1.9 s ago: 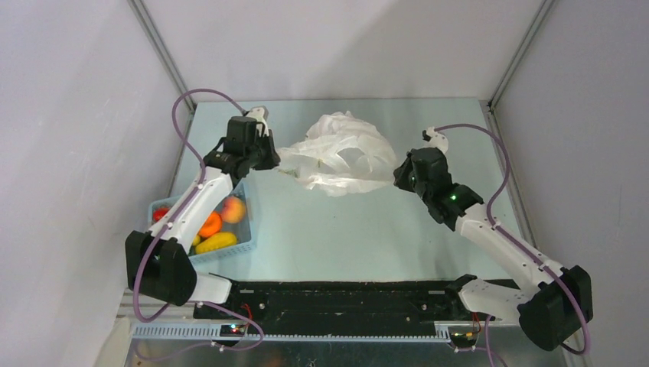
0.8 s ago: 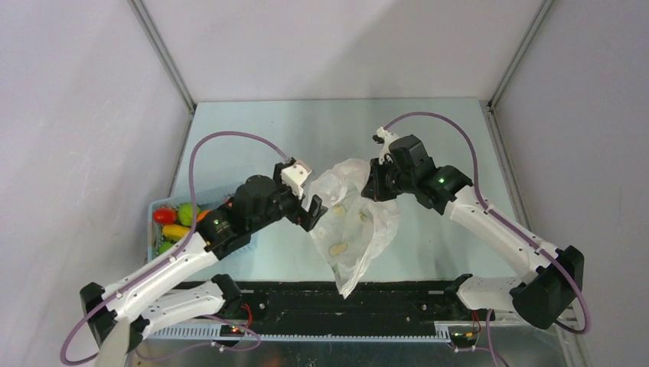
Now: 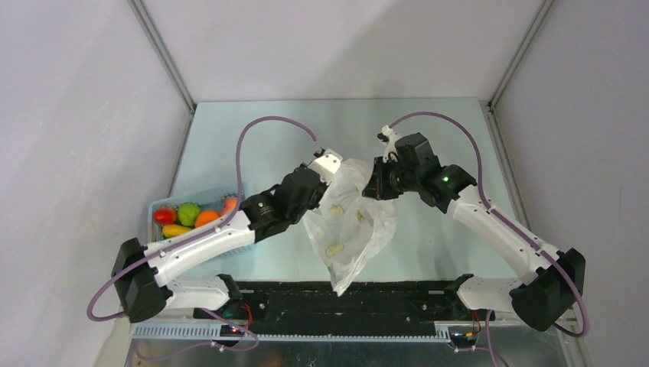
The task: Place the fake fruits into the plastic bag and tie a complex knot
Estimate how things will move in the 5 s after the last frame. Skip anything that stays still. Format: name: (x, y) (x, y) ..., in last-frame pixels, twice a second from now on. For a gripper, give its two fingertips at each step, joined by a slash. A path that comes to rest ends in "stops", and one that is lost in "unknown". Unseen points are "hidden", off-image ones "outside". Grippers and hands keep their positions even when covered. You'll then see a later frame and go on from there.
robot's left gripper: (318, 178)/(319, 179) (301, 161)/(301, 161) (303, 165)/(329, 178) (283, 162)/(310, 172) (226, 183)/(254, 171) (213, 212)/(231, 191) (223, 216)/(236, 194) stops

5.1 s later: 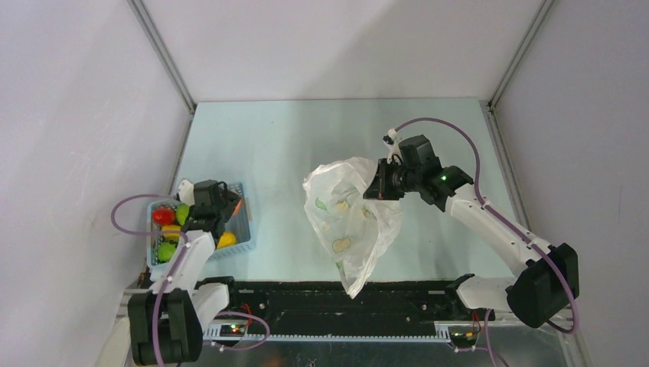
white plastic bag: (353, 217) (352, 217) (351, 216) (351, 216) (354, 215) (358, 211) (363, 209) stops
fake peach: (230, 206) (243, 188) (279, 189) (317, 225) (342, 212) (348, 196) (351, 210) (350, 223) stops
robot's left gripper: (223, 213)/(234, 195) (221, 200)/(236, 186) (266, 194)/(285, 191) (304, 222)/(320, 230) (328, 205)/(345, 215) (341, 194)/(358, 202) (347, 202)/(368, 214) (347, 202)/(369, 214) (335, 195)/(358, 208) (280, 192)/(307, 196) (208, 201)/(236, 188)

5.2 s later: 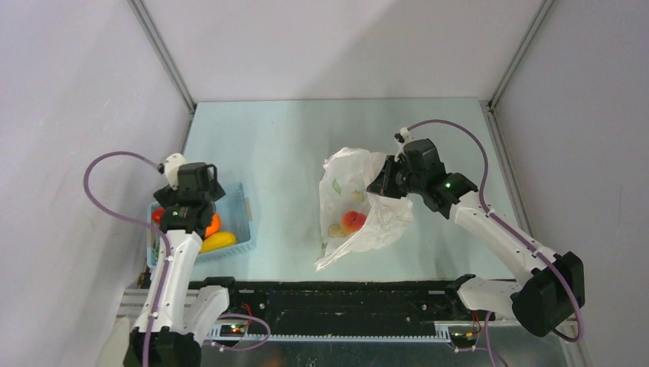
red-orange fake mango: (164, 216) hidden hidden (165, 216) (166, 216) hidden hidden hidden hidden (225, 205) (236, 203)
fake orange: (208, 223) (208, 223) (208, 223) (208, 223) (208, 223) (212, 222) (218, 221) (222, 220) (223, 220) (222, 221) hidden
robot's left gripper: (180, 208)/(207, 190) (145, 229)/(166, 204) (148, 234)/(166, 212) (148, 229)/(163, 210) (150, 222)/(162, 208) (153, 218)/(161, 209) (165, 204)/(173, 196) (195, 206)/(204, 199) (219, 218)/(229, 211) (209, 213)/(231, 200) (212, 209)/(232, 198)

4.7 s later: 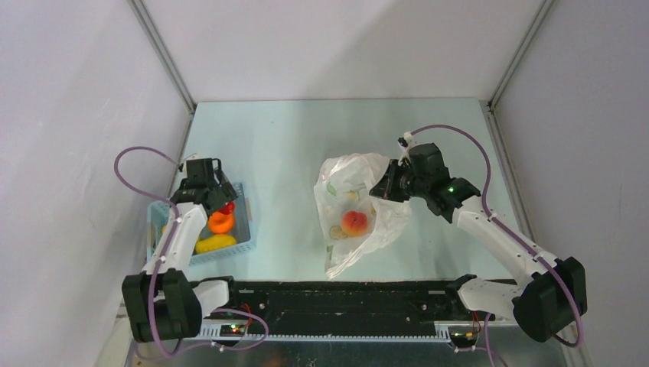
red-orange fake mango: (225, 205) (247, 201) (268, 198) (295, 207) (328, 222) (356, 207) (370, 197) (374, 205) (380, 210) stops
robot's left gripper: (207, 210)/(229, 197) (213, 208)/(229, 200) (234, 190)/(251, 189) (287, 214)/(300, 221) (316, 226)/(328, 235) (351, 204)/(362, 214) (363, 197)/(376, 205) (362, 198)/(383, 209) (358, 196)/(380, 207) (330, 197)/(354, 207) (268, 189)/(296, 191)

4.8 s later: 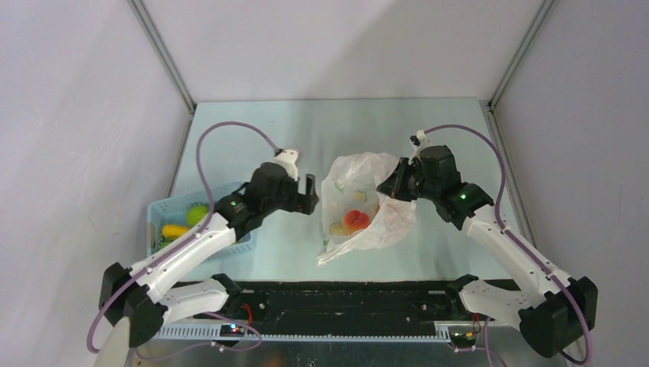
fake orange: hidden (221, 220) (221, 220) (221, 220) (222, 220) (224, 219) (223, 212) (221, 198) (248, 188) (300, 193) (333, 201)
robot's left gripper: (291, 191)/(317, 198) (217, 199)/(246, 190) (194, 222)/(220, 207) (201, 225)/(226, 210) (207, 228)/(233, 216) (213, 229)/(239, 219) (214, 224)/(235, 217) (212, 210)/(234, 202) (229, 198)/(251, 195) (292, 193)/(311, 200) (324, 214)/(340, 222)

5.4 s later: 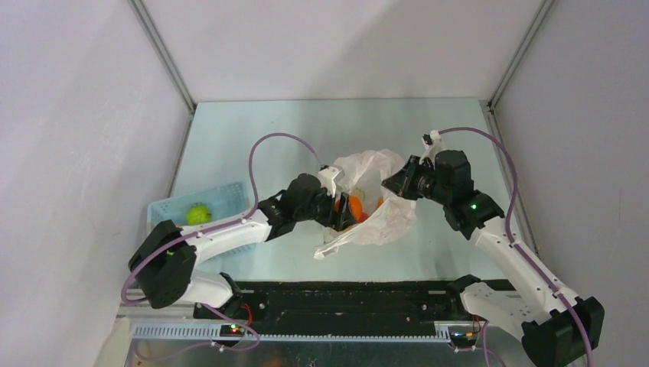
fake orange: (349, 207) (357, 186) (360, 183) (363, 194) stops
bumpy round green fruit: (198, 216) (198, 216) hidden hidden hidden (198, 216) (198, 216) hidden (198, 216) (203, 213) (214, 207)
robot's left gripper: (339, 211)/(355, 220) (350, 190)/(367, 195) (348, 186)/(368, 190) (344, 189)/(368, 193) (342, 188)/(365, 195) (316, 194)/(341, 203) (273, 192)/(300, 195) (195, 199)/(221, 184) (178, 216)/(202, 199) (185, 223)/(209, 207) (207, 209)/(233, 198)

